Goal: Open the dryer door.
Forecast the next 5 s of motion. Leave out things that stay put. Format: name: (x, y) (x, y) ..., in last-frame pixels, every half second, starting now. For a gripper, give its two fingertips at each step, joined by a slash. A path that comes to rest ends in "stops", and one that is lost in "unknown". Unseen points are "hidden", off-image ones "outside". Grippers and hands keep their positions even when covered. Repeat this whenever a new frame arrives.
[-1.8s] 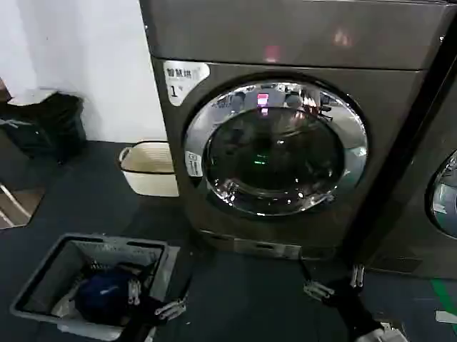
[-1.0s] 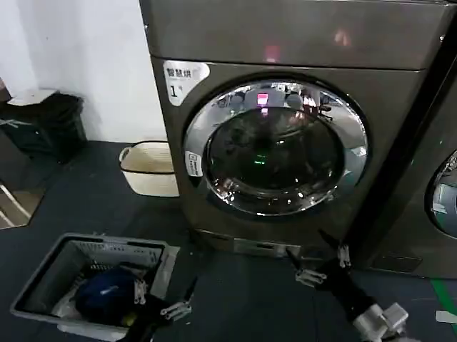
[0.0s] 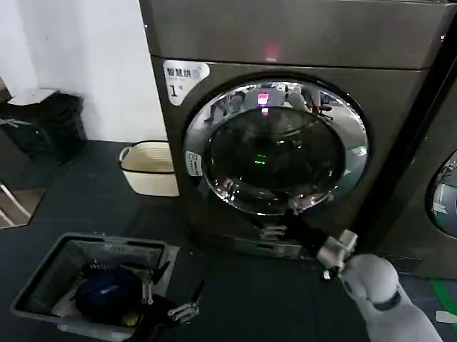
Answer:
round glass dryer door with chrome rim: (276, 149) (276, 149) (276, 149) (276, 149) (276, 149) (275, 150) (275, 151) (275, 152) (274, 161) (274, 168) (275, 176)
left gripper: (169, 261)/(204, 279) (168, 261)/(203, 279) (166, 261)/(202, 279) (168, 263)/(204, 280) (169, 264)/(203, 281) (168, 264)/(203, 281) (167, 264)/(202, 281) (166, 264)/(202, 281) (140, 257)/(174, 268) (118, 241)/(152, 250) (105, 221)/(140, 228)
right gripper: (247, 217)/(276, 193) (228, 208)/(254, 183) (208, 199)/(233, 173) (198, 194)/(222, 167) (191, 194)/(211, 167) (188, 199)/(208, 169) (185, 204)/(205, 171) (183, 208)/(202, 173) (186, 229)/(203, 188) (194, 251)/(206, 205) (202, 274)/(212, 224)

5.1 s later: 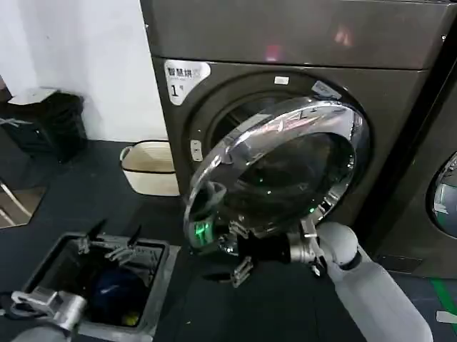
round glass dryer door with chrome rim: (276, 178) (281, 187) (286, 195) (290, 201) (293, 205) (294, 207) (304, 215) (326, 228) (356, 235) (386, 238) (411, 236)
left gripper: (106, 219)/(141, 225) (125, 203)/(158, 213) (154, 192)/(185, 207) (177, 189)/(207, 207) (197, 193)/(226, 216) (216, 198)/(243, 228) (234, 208)/(260, 237) (254, 227)/(281, 257) (281, 241)/(306, 279) (314, 249)/(337, 290) (346, 247)/(373, 290)
right gripper: (203, 277)/(213, 227) (215, 302)/(221, 243) (228, 321)/(232, 257) (243, 336)/(245, 268) (268, 326)/(273, 266) (297, 306)/(307, 258) (346, 288)/(359, 248) (420, 295)/(425, 255) outside outside outside

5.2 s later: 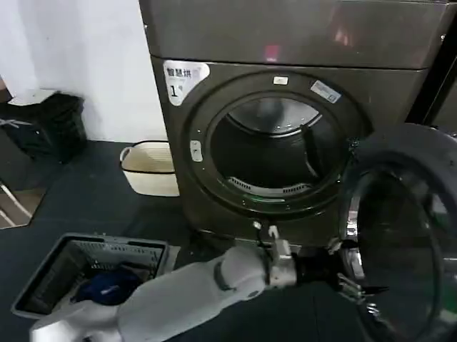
round glass dryer door with chrome rim: (419, 234) (434, 229) (440, 221) (441, 214) (440, 209) stops
left gripper: (359, 244)/(389, 289) (400, 247)/(424, 294) (413, 240)/(437, 282) (407, 224)/(430, 265) (396, 214)/(421, 254) (410, 214)/(438, 255) (399, 213)/(426, 254) (346, 208)/(369, 249) (281, 203)/(298, 244) (221, 223)/(218, 267) (167, 232)/(169, 270)

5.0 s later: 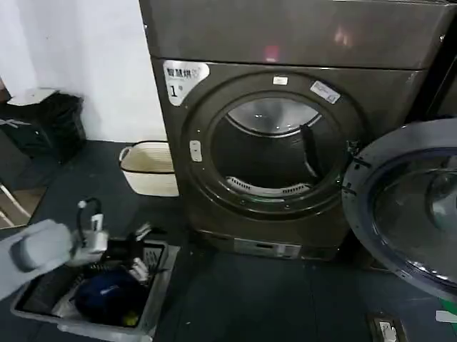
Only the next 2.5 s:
left gripper: (167, 232)/(169, 270) (123, 241)/(116, 278) (92, 244)/(86, 283) (78, 247)/(72, 286) stops

